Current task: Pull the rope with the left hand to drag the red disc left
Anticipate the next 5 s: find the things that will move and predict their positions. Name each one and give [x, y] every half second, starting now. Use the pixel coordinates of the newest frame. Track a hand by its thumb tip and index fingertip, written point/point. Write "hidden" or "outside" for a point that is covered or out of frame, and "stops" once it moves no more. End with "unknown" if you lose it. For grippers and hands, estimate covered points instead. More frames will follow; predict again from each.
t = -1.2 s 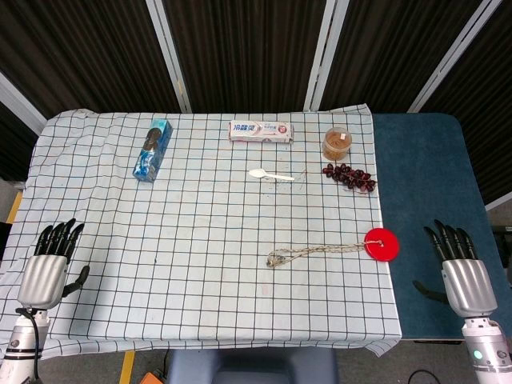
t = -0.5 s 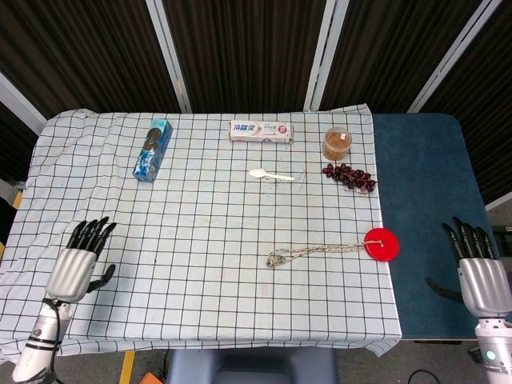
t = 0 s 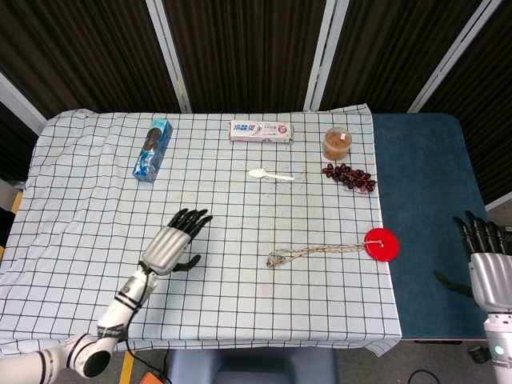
red disc: [382, 245] [382, 245] [382, 245] [382, 245] [382, 245] [382, 245] [382, 245] [382, 245] [382, 245] [370, 246] [283, 247]
beige braided rope: [318, 250] [318, 250] [318, 250] [318, 250] [318, 250] [318, 250] [318, 250] [321, 250] [323, 248] [309, 247] [219, 237]
left robot hand: [199, 256]/[212, 217] [248, 259]/[265, 221] [270, 264]/[284, 228] [276, 261]/[283, 239] [280, 257]/[278, 241] [281, 255]/[272, 245] [276, 258]/[268, 252] [273, 261]/[271, 256] [275, 259]/[274, 255] [254, 251]/[253, 248] [160, 235]/[158, 230]
right robot hand: [435, 272]/[454, 217] [446, 273]/[469, 219] [457, 273]/[484, 220] [464, 274]/[494, 220] [466, 273]/[496, 220] [466, 272]/[497, 220] [468, 272]/[499, 219] [470, 272]/[501, 219] [471, 272]/[503, 219] [469, 273]/[500, 220] [457, 272]/[484, 218]

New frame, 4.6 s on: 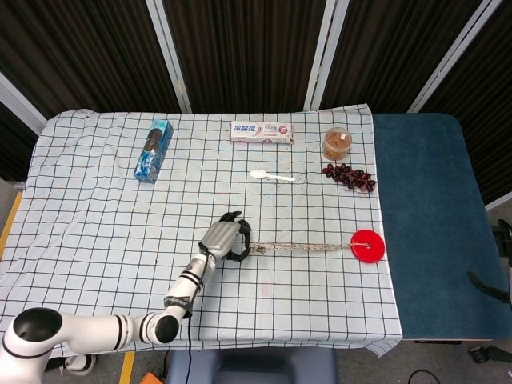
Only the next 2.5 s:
red disc: [367, 246] [262, 247] [156, 241] [120, 238] stops
beige braided rope: [306, 246] [198, 235] [88, 217] [74, 214] [98, 214] [119, 214]
left robot hand: [249, 250]/[247, 246] [137, 231]/[136, 226] [26, 204]/[23, 199] [32, 194]/[30, 190] [67, 213]/[61, 188] [95, 233]/[86, 187]
right robot hand: [468, 273]/[499, 220] [454, 271]/[480, 218] [449, 272]/[472, 218] stops

